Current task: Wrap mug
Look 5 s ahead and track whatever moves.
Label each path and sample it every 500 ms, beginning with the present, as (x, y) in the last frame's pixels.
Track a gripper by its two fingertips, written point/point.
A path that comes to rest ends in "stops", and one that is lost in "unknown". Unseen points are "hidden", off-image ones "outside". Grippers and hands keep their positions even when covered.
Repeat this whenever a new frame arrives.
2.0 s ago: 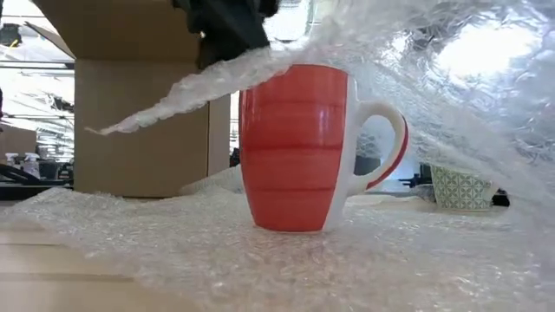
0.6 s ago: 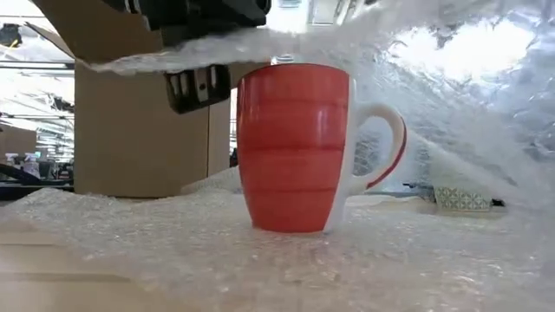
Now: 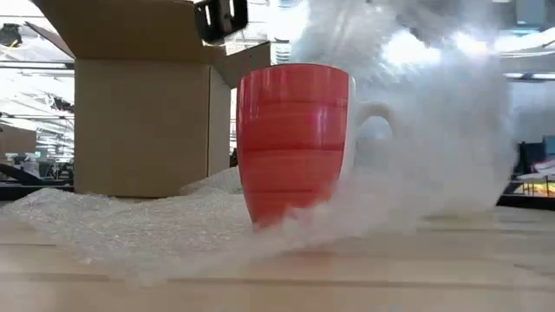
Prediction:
red and white mug: (308, 146) (308, 146) (303, 145) (299, 145) (298, 145) (297, 146) stops
clear bubble wrap sheet: (304, 152) (253, 157) (235, 155) (231, 150) (228, 147) stops
left gripper: (210, 41)/(304, 0) (185, 33)/(209, 24) (137, 51)/(147, 48) (113, 63)/(130, 58) (113, 74)/(142, 65) (113, 85)/(154, 72) (95, 132)/(143, 147) (104, 147)/(178, 121) outside (120, 86)/(189, 71) (115, 60)/(179, 46)
right gripper: (415, 39)/(438, 42) (391, 25)/(415, 40) (374, 16)/(402, 38) (354, 20)/(389, 44) (332, 32)/(375, 54) (310, 45)/(362, 65) (334, 117)/(364, 130) (330, 126)/(356, 139) (348, 113)/(370, 122) (350, 120)/(371, 128) (349, 117)/(369, 126)

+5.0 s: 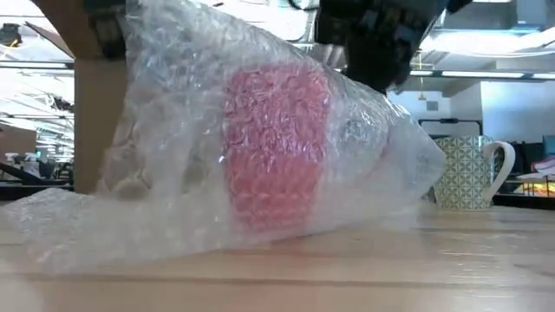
red and white mug: (293, 146) (291, 146) (291, 146) (289, 145) (287, 145) (287, 145) (284, 145) (283, 145) (278, 143) (284, 145) (278, 145)
clear bubble wrap sheet: (227, 143) (227, 143) (225, 144) (217, 156) (217, 157) (217, 157) (215, 156) (215, 155) (211, 150) (212, 150) (210, 144)
left gripper: (114, 57)/(178, 43) (120, 55)/(172, 42) (121, 96)/(177, 83) (123, 143)/(169, 135) (138, 144)/(166, 139) (135, 124)/(152, 119) (138, 101)/(150, 96) (138, 92)/(149, 88) (134, 77)/(145, 73) (134, 74)/(145, 69) (134, 72)/(145, 67)
right gripper: (349, 117)/(369, 126) (303, 60)/(342, 67) (272, 69)/(302, 81) (261, 107)/(287, 112) (267, 98)/(288, 102) (260, 88)/(278, 92) (264, 104)/(281, 107) (263, 71)/(278, 73) (249, 108)/(266, 110) (253, 58)/(280, 60) (246, 41)/(278, 47)

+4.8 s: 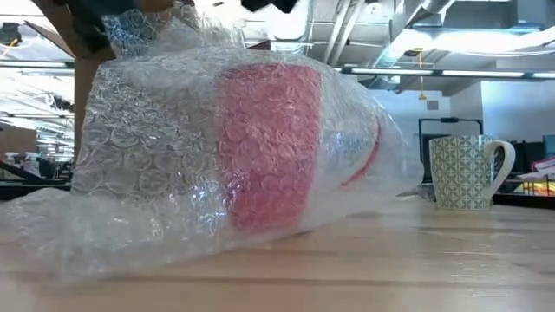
red and white mug: (284, 146) (272, 145) (276, 147) stops
clear bubble wrap sheet: (212, 150) (208, 139) (214, 144) (215, 146) (214, 145) (206, 145) (206, 139) (206, 141) (209, 146) (210, 148) (210, 151)
left gripper: (134, 74)/(145, 69) (134, 69)/(145, 65) (141, 54)/(150, 49) (143, 48)/(151, 43) (142, 47)/(150, 42) (139, 47)/(147, 42) (143, 49)/(152, 44) (169, 45)/(178, 40) (193, 49)/(202, 44) (199, 52)/(208, 47) (199, 53)/(208, 48)
right gripper: (250, 10)/(286, 12) (243, 74)/(269, 82) (252, 38)/(272, 62) (265, 70)/(287, 91) (278, 118)/(302, 129) (282, 121)/(295, 124) (269, 56)/(279, 61) (304, 65)/(317, 67) (285, 72)/(298, 74) (262, 69)/(277, 71) (267, 93)/(283, 96)

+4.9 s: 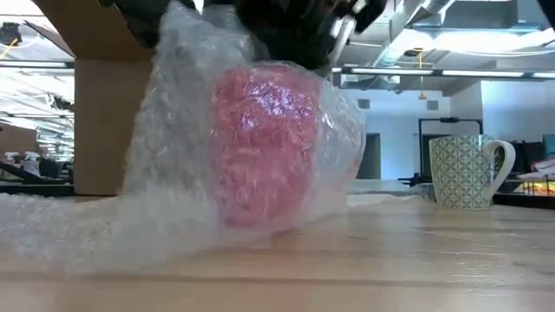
clear bubble wrap sheet: (210, 151) (210, 151) (210, 151) (213, 154) (215, 156) (215, 156) (212, 156) (198, 158) stops
left gripper: (199, 54)/(208, 49) (198, 53)/(207, 47) (197, 48)/(206, 41) (169, 43)/(206, 29) (150, 43)/(206, 28) (146, 46)/(200, 33) (175, 61)/(217, 45) (204, 52)/(232, 38) (208, 65)/(230, 52) (188, 74)/(212, 62) (169, 82)/(195, 72)
right gripper: (269, 104)/(282, 106) (258, 47)/(289, 57) (260, 67)/(284, 73) (267, 103)/(281, 105) (291, 56)/(308, 50) (306, 77)/(328, 84) (294, 76)/(310, 85) (282, 78)/(308, 95) (265, 74)/(279, 85) (257, 72)/(272, 80) (250, 70)/(264, 76)

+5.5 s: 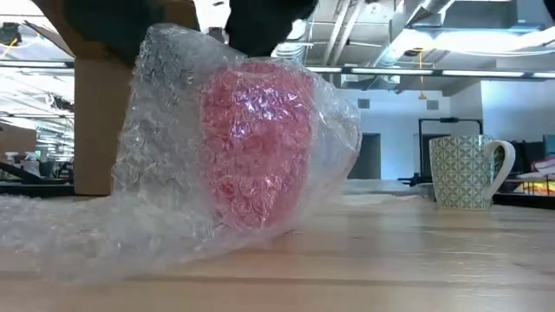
clear bubble wrap sheet: (200, 160) (198, 169) (201, 165) (201, 165) (197, 165) (193, 161) (191, 151) (191, 146) (191, 143) (187, 132) (184, 123)
left gripper: (149, 91)/(178, 82) (82, 153)/(111, 85) (62, 159)/(69, 149) (80, 177)/(95, 170) (88, 182)/(100, 177) (130, 145)/(140, 141) (201, 82)/(210, 77) (232, 55)/(240, 50) (231, 49)/(240, 44) (200, 48)/(210, 42) (191, 53)/(202, 46)
right gripper: (243, 68)/(257, 71) (247, 113)/(262, 115) (249, 46)/(277, 42) (251, 78)/(267, 85) outside outside (331, 9)/(369, 2) (296, 23)/(319, 18) (257, 59)/(269, 60) (252, 62)/(261, 64) (263, 43)/(271, 47)

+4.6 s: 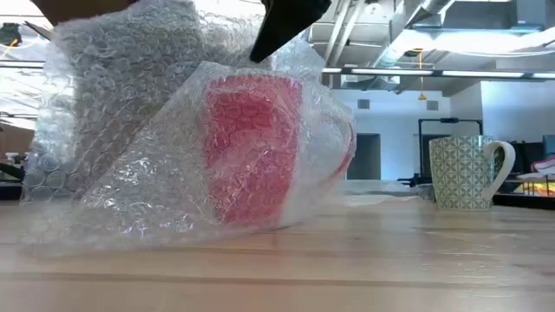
red and white mug: (267, 149) (267, 149) (274, 149) (283, 148) (285, 148) (283, 149) (282, 148) (280, 148) (276, 149) (273, 149) (271, 150)
clear bubble wrap sheet: (186, 130) (184, 121) (197, 119) (212, 117) (209, 122) (208, 122) (207, 123) (209, 125) (207, 127) (199, 125) (193, 124)
left gripper: (193, 48)/(203, 42) (191, 54)/(201, 48) (207, 48)/(217, 41) (222, 46)/(232, 39) (222, 60)/(233, 53) (217, 66)/(227, 59) (217, 66)/(227, 59) (197, 81)/(209, 73) (171, 75)/(187, 62) (157, 37)/(184, 23) (152, 30)/(186, 17)
right gripper: (251, 60)/(259, 62) (266, 39)/(274, 43) (294, 43)/(303, 47) (325, 59)/(335, 62) (328, 80)/(341, 85) (325, 63)/(341, 66) (279, 55)/(293, 57) (260, 76)/(275, 78) (262, 93)/(279, 95) (266, 81)/(285, 83) (263, 79)/(284, 81)

